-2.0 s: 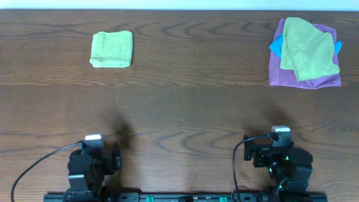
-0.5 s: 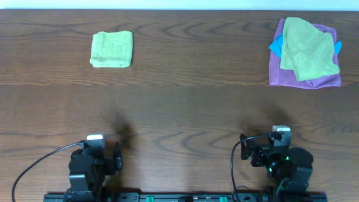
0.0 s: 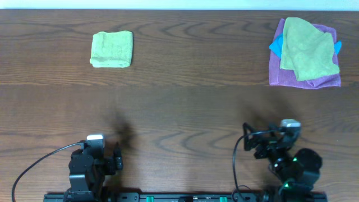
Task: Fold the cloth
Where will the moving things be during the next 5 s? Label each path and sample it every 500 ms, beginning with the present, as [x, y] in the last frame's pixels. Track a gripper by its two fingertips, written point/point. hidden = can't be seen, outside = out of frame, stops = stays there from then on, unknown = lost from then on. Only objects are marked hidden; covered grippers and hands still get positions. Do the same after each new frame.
light green cloth: [307, 49] [307, 49] [307, 49] [307, 50] [307, 50] [276, 71] [225, 107] [195, 128] [236, 112] [259, 124] [257, 120]
robot's right gripper: [244, 125]/[266, 125] [302, 72]/[318, 91] [305, 59]/[310, 79] [308, 69]/[310, 77] [312, 72]/[314, 77] [308, 71]/[308, 71] [242, 47]/[242, 47] [219, 104]/[219, 104] [234, 123]/[234, 123] [276, 116]/[276, 116] [306, 125]/[306, 125]

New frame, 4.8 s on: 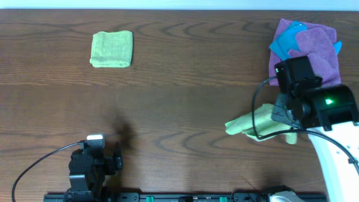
light green cloth: [263, 123] [248, 115] [234, 108] [220, 100] [220, 100] [220, 100] [219, 101] [217, 101] [216, 101] [208, 102] [199, 104]
robot's right gripper: [290, 114]/[290, 114] [295, 107]/[295, 107] [200, 79]/[226, 78] [203, 93]/[229, 85] [207, 97]/[233, 98] [194, 79]/[214, 81] [198, 75]/[205, 75] [184, 94]/[185, 94] [166, 106]/[184, 106] [154, 102]/[171, 92] [161, 127]/[183, 114]

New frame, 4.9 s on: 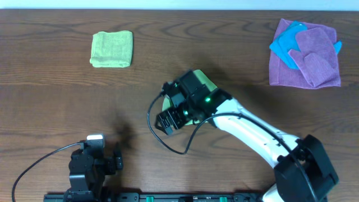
robot's left gripper: [89, 144]/[117, 143] [89, 144]/[117, 143] [89, 144]/[117, 143] [89, 144]/[117, 143] [108, 140]/[128, 132] [110, 136]/[135, 128] [137, 125]/[164, 130] [151, 123]/[177, 126] [150, 121]/[175, 125] [140, 119]/[157, 123] [147, 113]/[164, 115]
robot's right gripper: [155, 126]/[174, 114] [184, 130]/[209, 119] [214, 128]/[241, 133] [210, 132]/[234, 132] [209, 132]/[233, 132] [210, 131]/[234, 132] [225, 103]/[246, 109] [222, 105]/[240, 110] [222, 105]/[241, 109] [222, 109]/[240, 113] [219, 113]/[236, 117]

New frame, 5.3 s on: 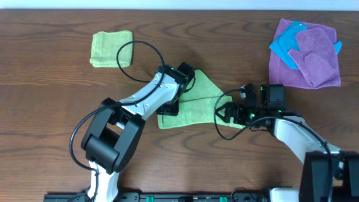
light green cloth: [197, 104] [196, 104] [196, 104] [196, 103] [195, 102] [210, 80] [203, 66] [204, 81] [211, 105] [213, 110] [213, 110]
robot's left gripper: [149, 111]/[165, 113] [157, 111]/[159, 111] [150, 114]/[164, 115] [157, 126]/[158, 126] [156, 121]/[156, 121] [158, 89]/[159, 89] [150, 53]/[151, 52] [141, 86]/[142, 86] [157, 105]/[157, 105] [179, 116]/[180, 116] [190, 122]/[190, 122]
robot's right gripper: [216, 112]/[232, 115] [219, 114]/[223, 115] [221, 115]/[221, 115] [221, 115]/[221, 115] [219, 113]/[219, 113] [225, 80]/[225, 80] [240, 48]/[240, 48] [240, 93]/[240, 93] [236, 136]/[236, 136] [237, 122]/[252, 123] [235, 89]/[235, 89]

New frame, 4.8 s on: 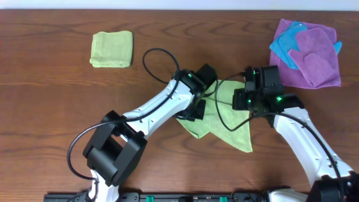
robot's left gripper: [188, 117]/[189, 117] [189, 127]/[190, 127] [190, 135]/[190, 135] [180, 147]/[181, 148] [177, 151]/[178, 151] [198, 133]/[198, 133] [192, 136]/[193, 136] [189, 139]/[190, 139] [189, 142]/[190, 142] [185, 153]/[186, 154] [180, 146]/[199, 155]
robot's right gripper: [236, 98]/[236, 98] [231, 88]/[231, 88] [230, 94]/[230, 94] [235, 89]/[235, 89] [237, 89]/[237, 89] [236, 89]/[236, 89] [242, 85]/[242, 85] [239, 81]/[239, 81] [236, 81]/[236, 81] [236, 74]/[236, 74] [222, 74]/[242, 73]

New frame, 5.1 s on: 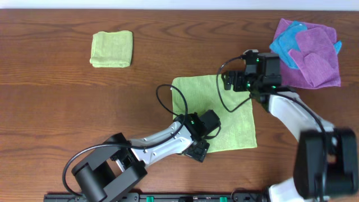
light green cloth: [214, 113] [213, 113] [212, 113] [211, 113] [211, 113] [211, 113] [210, 114] [210, 114] [210, 115] [209, 115] [207, 117]
robot's left gripper: [180, 145]/[199, 154] [172, 143]/[193, 153] [165, 150]/[185, 159] [170, 152]/[191, 159] [169, 151]/[193, 156] [171, 148]/[193, 149] [173, 148]/[195, 147] [170, 148]/[193, 147] [173, 147]/[188, 147] [171, 148]/[193, 147] [160, 153]/[183, 151]
robot's right gripper: [223, 75]/[245, 75] [233, 107]/[258, 110] [231, 141]/[254, 145] [235, 145]/[257, 151] [237, 144]/[258, 152] [237, 141]/[257, 148] [238, 150]/[256, 158] [238, 147]/[253, 155] [242, 147]/[245, 148] [241, 149]/[244, 151] [242, 150]/[244, 151]

